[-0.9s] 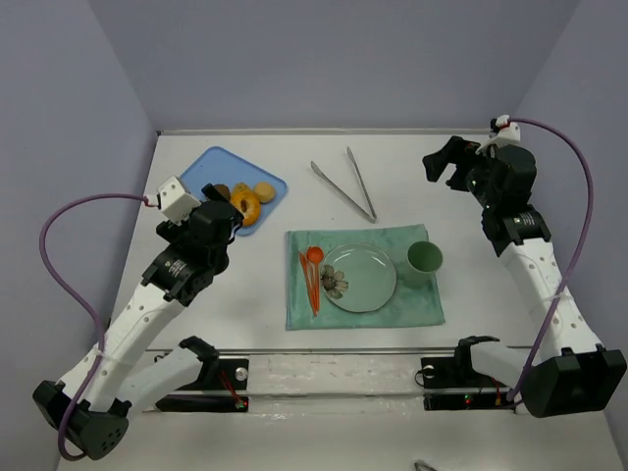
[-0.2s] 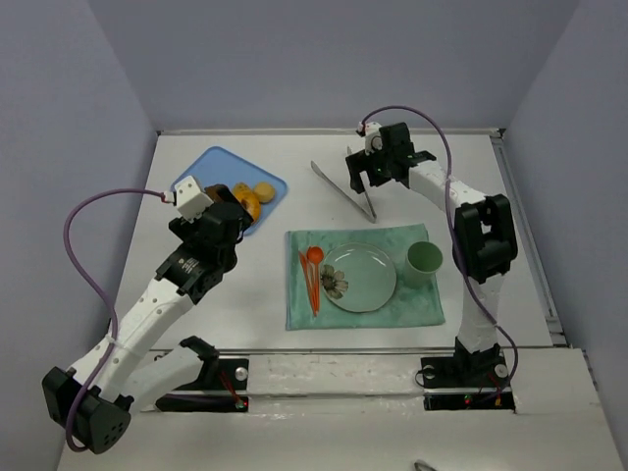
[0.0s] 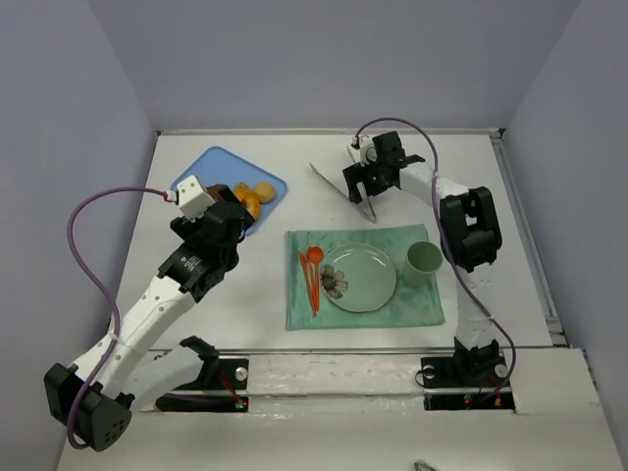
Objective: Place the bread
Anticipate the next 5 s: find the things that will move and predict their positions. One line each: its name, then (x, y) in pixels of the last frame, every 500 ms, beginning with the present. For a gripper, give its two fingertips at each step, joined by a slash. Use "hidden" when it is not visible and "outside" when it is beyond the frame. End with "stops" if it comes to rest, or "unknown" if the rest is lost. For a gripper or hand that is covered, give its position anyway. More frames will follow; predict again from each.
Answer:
metal tongs: (348, 186) (352, 180) (341, 179) (298, 177) (288, 189) (284, 186) (285, 192) (300, 182) (357, 229) (368, 265) (373, 249)
round bread bun: (264, 191) (264, 191) (264, 191) (264, 191) (264, 189) (264, 188) (262, 188) (278, 173) (328, 214) (343, 263) (346, 276)
robot's left gripper: (205, 226)/(236, 206) (200, 226)/(231, 205) (197, 226)/(228, 205) (198, 230)/(228, 208) (195, 231)/(225, 209) (195, 232)/(225, 209) (196, 232)/(225, 210) (196, 234)/(225, 211) (211, 231)/(240, 210) stops
robot's right gripper: (352, 199)/(375, 187) (348, 198)/(365, 187) (352, 184)/(354, 182) (309, 187)/(312, 184) (295, 200)/(307, 194) (292, 196)/(306, 189) (291, 203)/(302, 197) (299, 194)/(308, 190) (364, 242)/(373, 237) (378, 287)/(392, 281) (378, 262)/(388, 258)

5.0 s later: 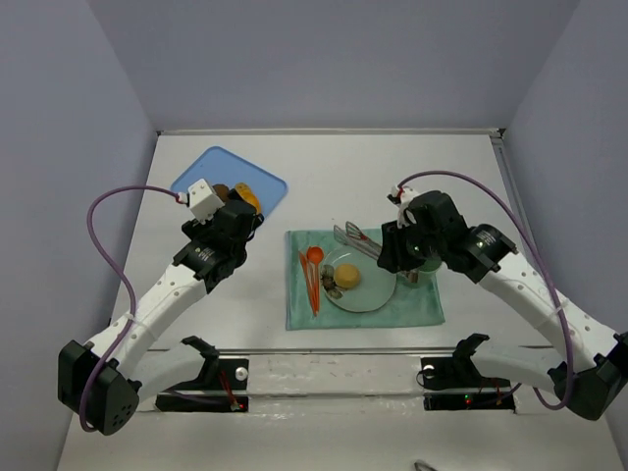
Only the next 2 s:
metal tongs: (374, 250) (352, 177) (331, 184) (333, 192) (333, 192)
robot's left gripper: (215, 233)/(244, 213) (206, 228)/(235, 206) (203, 228)/(232, 206) (203, 224)/(232, 202) (196, 223)/(224, 199)
robot's right gripper: (378, 262)/(388, 258) (357, 189)/(367, 183) (340, 201)/(351, 188) (344, 192)/(363, 175) (421, 185)/(455, 187)

